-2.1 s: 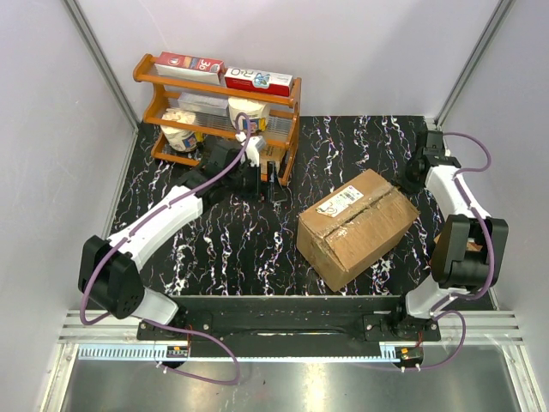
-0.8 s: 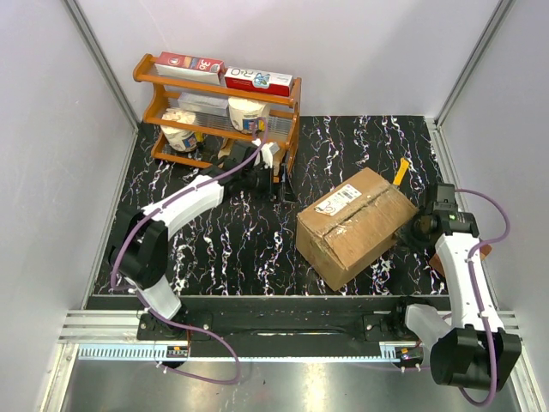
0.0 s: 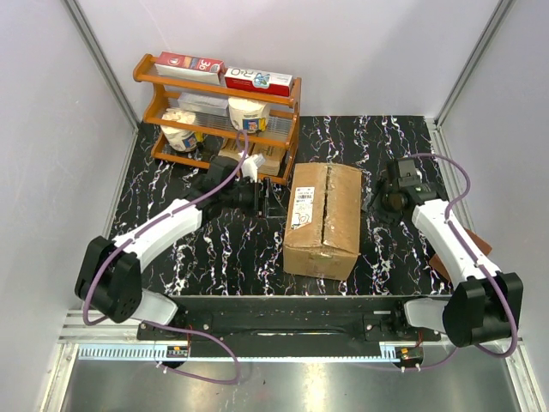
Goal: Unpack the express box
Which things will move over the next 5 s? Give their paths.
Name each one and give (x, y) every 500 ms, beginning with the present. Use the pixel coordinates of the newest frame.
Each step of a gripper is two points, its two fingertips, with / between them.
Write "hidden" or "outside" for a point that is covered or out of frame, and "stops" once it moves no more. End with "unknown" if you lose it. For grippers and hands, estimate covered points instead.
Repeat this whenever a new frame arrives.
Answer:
robot's left gripper: (274, 214)/(287, 214) (262, 202)/(281, 204) (274, 208)/(292, 209) (275, 206)/(292, 208) (275, 206)/(292, 208) (275, 206)/(292, 207) (275, 206)/(292, 207) (275, 206)/(292, 208) (274, 205)/(291, 206) (269, 200)/(288, 202) (278, 189)/(302, 195)
robot's right gripper: (364, 211)/(379, 220) (357, 163)/(384, 169) (326, 194)/(351, 191) (333, 190)/(355, 186) (352, 183)/(375, 181) (377, 200)/(396, 199) (384, 212)/(410, 213) (373, 221)/(387, 221) (364, 190)/(386, 193) (353, 204)/(375, 206) (355, 211)/(355, 211)

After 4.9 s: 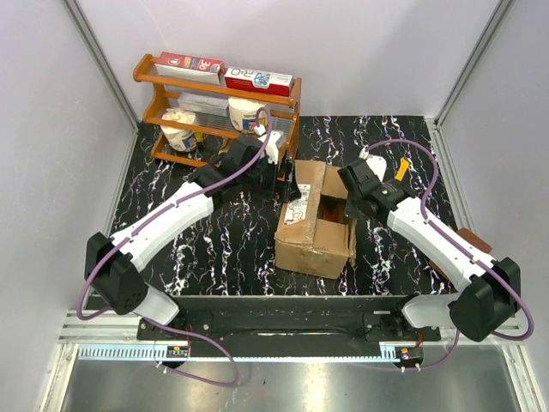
robot's left gripper: (277, 189)/(300, 195) (286, 193)/(313, 207) (292, 189)/(318, 206) (291, 187)/(317, 205) (288, 188)/(314, 205) (276, 180)/(307, 190) (235, 186)/(264, 184) (255, 193)/(270, 192) (279, 193)/(279, 193) (275, 191)/(292, 193) (283, 198)/(290, 200)

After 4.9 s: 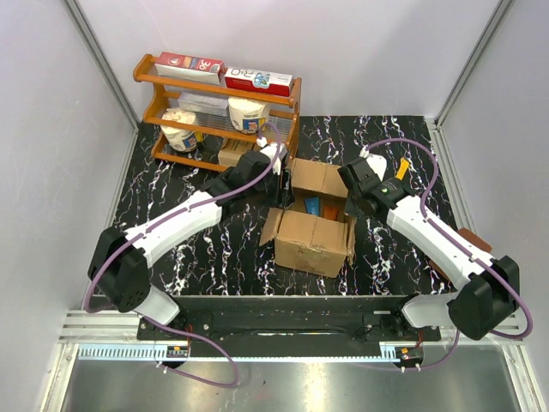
orange tube: (328, 227) (330, 230) (322, 237) stops
robot's left gripper: (280, 196)/(294, 200) (282, 197)/(282, 197) stops
robot's right gripper: (354, 210)/(354, 210) (349, 199)/(358, 200) (325, 187)/(329, 187) (317, 212)/(321, 211) (328, 173)/(341, 171) (326, 178)/(336, 174) (312, 199)/(313, 199) (316, 210)/(316, 210) (319, 179)/(336, 177) (336, 175)/(360, 172) (330, 182)/(349, 176)

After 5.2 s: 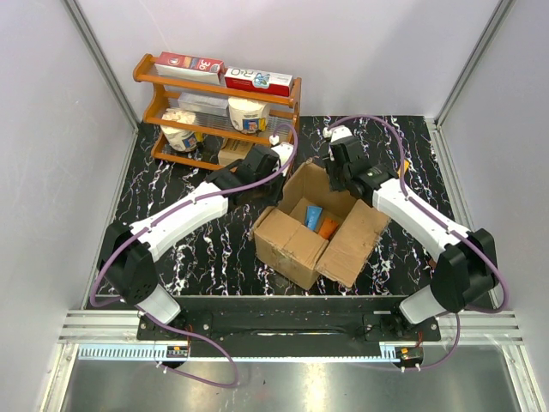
brown cardboard box: (315, 226) (296, 206) (286, 205) (283, 205) (282, 204) (281, 204) (280, 204) (280, 204) (281, 204) (284, 205) (287, 210)
blue tube: (308, 227) (303, 215) (296, 218) (295, 219) (295, 219) (295, 219) (295, 219) (296, 220) (296, 220) (296, 221) (298, 226)
robot's left gripper: (281, 197)/(281, 197) (260, 177)/(285, 184) (240, 183)/(270, 189) (234, 186)/(263, 192) (202, 176)/(235, 173) (179, 186)/(211, 180) (206, 191)/(216, 190) (205, 189)/(230, 184) (219, 191)/(243, 186) (235, 196)/(236, 196) (240, 193)/(241, 193)
robot's right gripper: (334, 181)/(342, 178) (340, 192)/(340, 192) (333, 201)/(333, 201) (333, 203)/(333, 203) (333, 203)/(333, 203) (333, 204)/(333, 204) (333, 204)/(333, 204) (333, 204)/(333, 204) (332, 204)/(332, 204) (322, 197)/(338, 198) (307, 186)/(314, 183)

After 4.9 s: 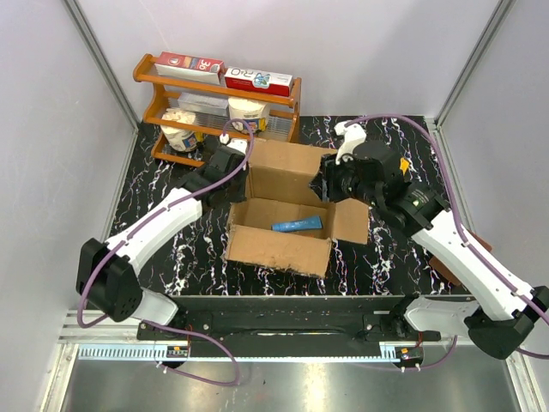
brown cardboard box: (287, 208) (285, 223) (287, 233) (288, 238) (288, 237) (288, 236) (287, 236) (287, 237) (280, 239) (269, 243) (268, 243)
blue tube: (298, 225) (299, 233) (301, 247) (302, 256) (300, 255) (299, 255) (298, 251) (294, 225) (372, 155) (373, 189) (365, 211)
orange tube: hidden (288, 248) (292, 256) (292, 263) (289, 263) (288, 263) (288, 262) (287, 262) (277, 269) (263, 277) (262, 277)
robot's left gripper: (240, 193)/(241, 193) (243, 194)/(245, 195) (251, 197)/(252, 197) (251, 199)/(252, 200) (251, 196)/(252, 197) (250, 196)/(251, 197) (250, 195)/(251, 196) (251, 197)/(252, 198) (241, 201)/(242, 202) (228, 205)/(229, 206) (226, 206)/(228, 207)
robot's right gripper: (311, 183)/(320, 180) (282, 225)/(289, 218) (279, 244)/(289, 230) (285, 255)/(295, 240) (293, 253)/(299, 244) (292, 250)/(298, 242) (294, 243)/(295, 242) (292, 220)/(293, 219) (375, 145)/(376, 146) (385, 185)/(386, 185) (370, 207)/(373, 208)

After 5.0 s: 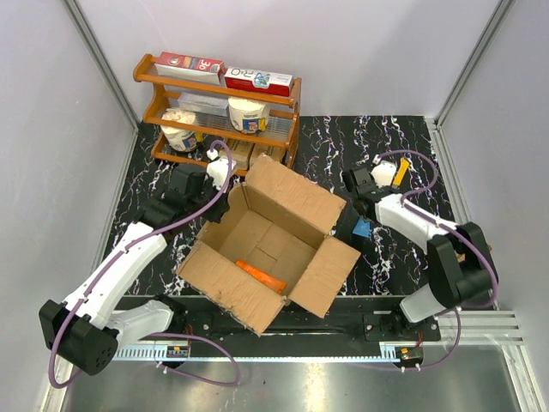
brown cardboard box: (268, 243) (267, 242) (269, 240) (271, 240) (271, 239) (271, 239) (270, 238) (268, 234) (268, 233) (267, 230) (262, 218)
orange tube: (262, 277) (261, 275) (263, 273) (266, 273) (268, 272) (269, 272) (269, 271) (269, 264) (265, 241) (274, 211) (317, 148)
robot's left gripper: (226, 206)/(228, 207) (226, 205)/(227, 206) (230, 203)/(231, 204) (233, 200)/(234, 201) (232, 203)/(233, 204) (233, 203)/(234, 203) (231, 204)/(233, 205) (231, 202)/(232, 203) (230, 201)/(231, 202) (227, 199)/(229, 200) (211, 197)/(212, 198)
robot's right gripper: (369, 207)/(373, 208) (360, 195)/(374, 201) (347, 155)/(368, 156) (271, 208)/(278, 201) (261, 252)/(270, 239) (270, 275)/(280, 258) (273, 277)/(282, 261) (277, 265)/(277, 265) (275, 245)/(275, 245) (277, 221)/(277, 221) (316, 158)/(316, 158)

